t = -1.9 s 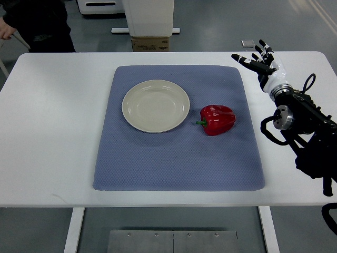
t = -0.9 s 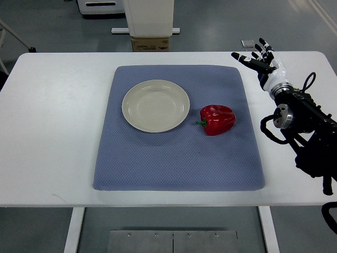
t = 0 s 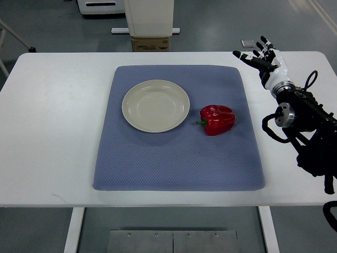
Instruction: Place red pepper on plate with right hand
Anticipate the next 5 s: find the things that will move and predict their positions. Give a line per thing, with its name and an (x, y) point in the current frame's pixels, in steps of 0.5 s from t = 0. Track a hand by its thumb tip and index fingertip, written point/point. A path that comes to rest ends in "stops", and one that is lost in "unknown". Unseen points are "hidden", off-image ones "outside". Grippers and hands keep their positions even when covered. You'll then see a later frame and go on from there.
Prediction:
right robot hand: (234, 53)/(262, 37) (233, 51)/(261, 35) (234, 48)/(261, 32) (228, 50)/(253, 31) (219, 57)/(241, 31) (213, 68)/(223, 31) (212, 92)/(210, 47) (211, 115)/(196, 68) (216, 124)/(197, 80) (216, 132)/(196, 90) (212, 136)/(193, 97)

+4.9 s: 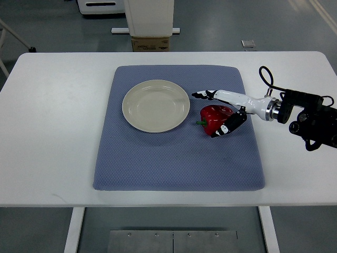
red bell pepper: (217, 120) (217, 120) (217, 120) (217, 117) (217, 111) (216, 104) (196, 92) (160, 93) (156, 95) (154, 98) (157, 103)
right robot hand: (212, 136)/(193, 95) (212, 134)/(194, 103) (216, 135)/(198, 105) (217, 132)/(201, 103) (217, 126)/(205, 96) (216, 119)/(207, 89) (194, 107)/(189, 77) (158, 108)/(155, 77) (154, 110)/(151, 79) (151, 113)/(149, 82) (154, 118)/(154, 86)

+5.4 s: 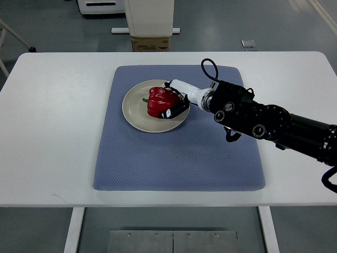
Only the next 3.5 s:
right robot hand: (159, 116)/(162, 86) (160, 119)/(157, 80) (157, 102)/(158, 61) (172, 77)/(182, 41) (207, 55)/(227, 29) (234, 53)/(258, 33) (241, 59)/(265, 41) (244, 59)/(267, 40)

